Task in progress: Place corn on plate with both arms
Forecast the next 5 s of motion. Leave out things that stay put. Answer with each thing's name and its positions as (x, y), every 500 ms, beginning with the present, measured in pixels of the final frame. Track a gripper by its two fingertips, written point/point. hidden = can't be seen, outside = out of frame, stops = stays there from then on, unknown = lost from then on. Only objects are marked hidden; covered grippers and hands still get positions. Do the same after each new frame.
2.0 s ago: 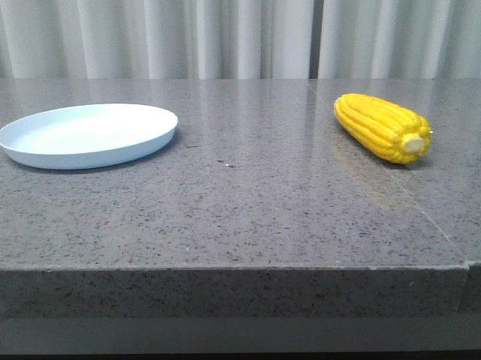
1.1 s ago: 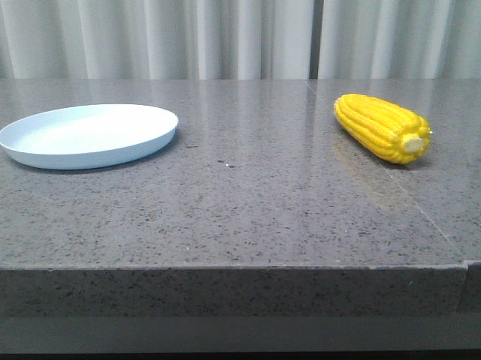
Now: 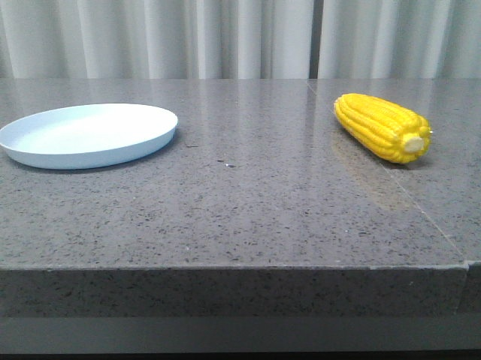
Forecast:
light blue plate: (88, 136) (88, 136) (88, 136) (88, 136) (88, 136) (91, 138) (111, 134) (151, 74) (204, 119) (227, 147) (228, 148)
robot's left gripper: outside outside outside outside outside/(31, 88) outside/(46, 130) (28, 126)/(31, 126) (77, 48)/(78, 48) (151, 99)/(152, 98) (136, 90)/(152, 85) (2, 15)/(4, 15)

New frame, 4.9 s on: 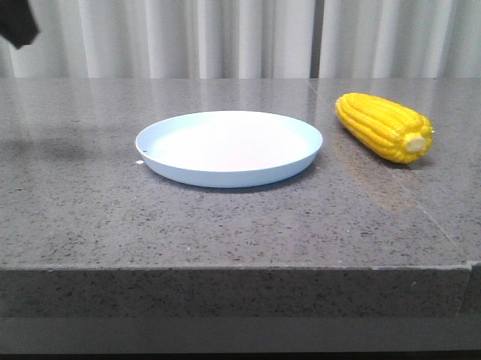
yellow corn cob: (383, 128) (383, 128) (383, 128) (383, 128) (383, 128) (381, 126) (347, 80) (275, 97) (255, 130) stops
robot's left gripper: (22, 17)/(27, 16) outside outside outside stops
robot's right gripper: outside outside outside outside (354, 102)/(408, 115) (350, 135)/(387, 143) (343, 85)/(375, 91) (248, 93)/(284, 92) (229, 139)/(278, 135) (272, 43)/(313, 43) (380, 9)/(380, 9)

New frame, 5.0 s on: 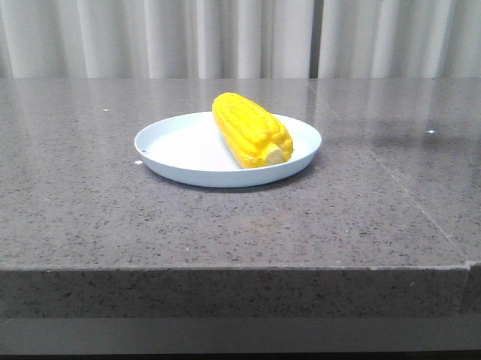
robot's right gripper: (380, 9)/(380, 9) outside outside outside outside outside outside outside outside outside outside

